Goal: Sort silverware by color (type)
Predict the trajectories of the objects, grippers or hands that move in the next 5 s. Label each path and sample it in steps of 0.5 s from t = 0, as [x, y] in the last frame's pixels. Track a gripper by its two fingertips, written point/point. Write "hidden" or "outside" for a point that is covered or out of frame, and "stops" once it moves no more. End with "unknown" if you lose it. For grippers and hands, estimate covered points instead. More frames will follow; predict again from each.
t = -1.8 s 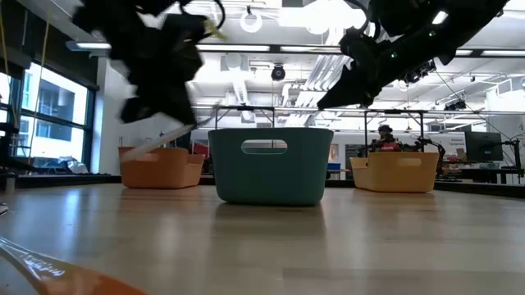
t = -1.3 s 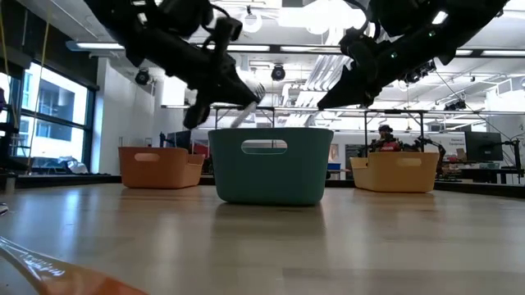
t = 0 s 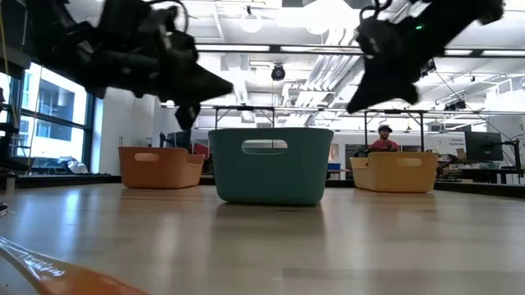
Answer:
dark metal fork: hidden hidden hidden hidden hidden hidden [244, 24] [235, 31] [228, 37] stops
robot's left gripper: [233, 89]/[233, 89] [224, 91]/[224, 91] [222, 90]/[222, 90] [222, 89]/[221, 89] [220, 86]/[220, 86] [197, 79]/[196, 78] [213, 59]/[206, 47] [232, 49]/[227, 35] [236, 45]/[234, 39] stops
robot's right gripper: [344, 110]/[344, 110] [493, 177]/[493, 177] outside outside outside [375, 148]/[375, 148] [253, 35]/[253, 35] [220, 17]/[220, 17] [217, 30]/[217, 30] [216, 39]/[216, 39] [215, 40]/[215, 40]

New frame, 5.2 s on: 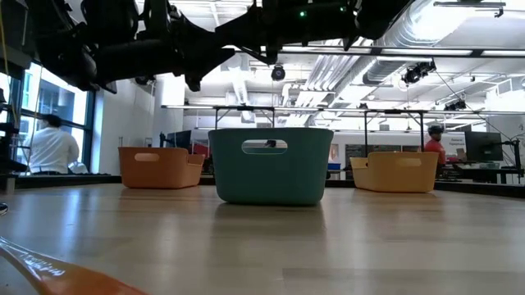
dark metal fork: [226, 38] [223, 34] [222, 32] [221, 31] [220, 29] [91, 188] [7, 197] [7, 197] [7, 197] [8, 196] [113, 139]
robot's left gripper: [235, 47]/[233, 36] [234, 36]/[233, 29] [234, 32]/[234, 32] [237, 31]/[235, 22] [237, 32]/[237, 31] [235, 45]/[235, 44] [187, 83]/[187, 83] [59, 126]/[46, 121] outside outside [109, 145]/[109, 145]
robot's right gripper: [215, 39]/[215, 39] [216, 35]/[216, 35] [218, 33]/[218, 33] [213, 31]/[213, 31] [212, 31]/[212, 31] [230, 37]/[231, 39] [271, 91]/[271, 91] [272, 79]/[272, 79] [273, 70]/[273, 70] stops

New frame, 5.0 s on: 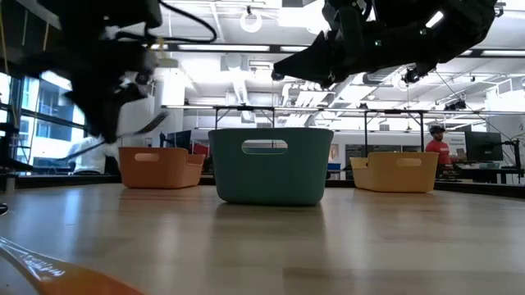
dark metal fork: [113, 139] [153, 120] hidden hidden hidden hidden hidden hidden hidden hidden hidden
orange-handled fork: [49, 270] [49, 270] [49, 270] [49, 270] [49, 270] [49, 270] [94, 256] [121, 226] [152, 167] [208, 92] [264, 16]
robot's left gripper: [109, 145]/[109, 145] [168, 111]/[168, 111] [165, 152]/[166, 151] [174, 116]/[175, 114] [136, 83]/[134, 82] [56, 119]/[8, 104] [31, 172]/outside outside outside [130, 68]/[129, 67] outside
robot's right gripper: [273, 68]/[273, 68] [273, 71]/[273, 71] [274, 75]/[274, 75] [274, 76]/[274, 76] [275, 75]/[275, 75] [281, 68]/[281, 68] [293, 61]/[293, 61] [319, 38]/[319, 38] [320, 38]/[320, 38] [277, 22]/[280, 26] [264, 10]/[267, 3]

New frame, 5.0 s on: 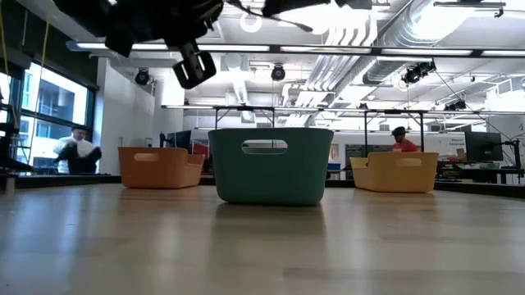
orange-handled fork: [264, 16] [264, 29] [265, 39] [293, 63] [354, 123] [379, 145] [380, 140] hidden hidden hidden hidden
robot's left gripper: outside [230, 6]/[230, 6] [239, 12]/outside [244, 50]/[238, 38] [238, 73]/[238, 71] [217, 88]/[217, 88] [190, 92]/[190, 92] [180, 96]/[180, 96] [179, 104]/[179, 104] [170, 100]/[170, 100] [150, 94]/[150, 94]
robot's right gripper: [264, 10]/[267, 3] [267, 39]/[267, 38] [265, 48]/[265, 48] [285, 65]/[285, 65] [365, 126]/[365, 126] [396, 167]/[396, 167] [375, 141]/[376, 141] [390, 150]/[392, 150] [333, 115]/[333, 115] [359, 95]/[359, 95] [390, 82]/[390, 82]

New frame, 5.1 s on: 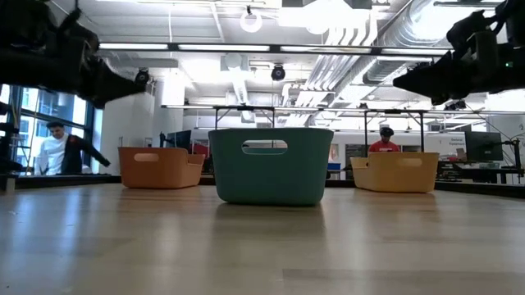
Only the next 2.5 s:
robot's right gripper: [393, 83]/[393, 83] [401, 84]/[401, 84] [396, 113]/[396, 113] stops

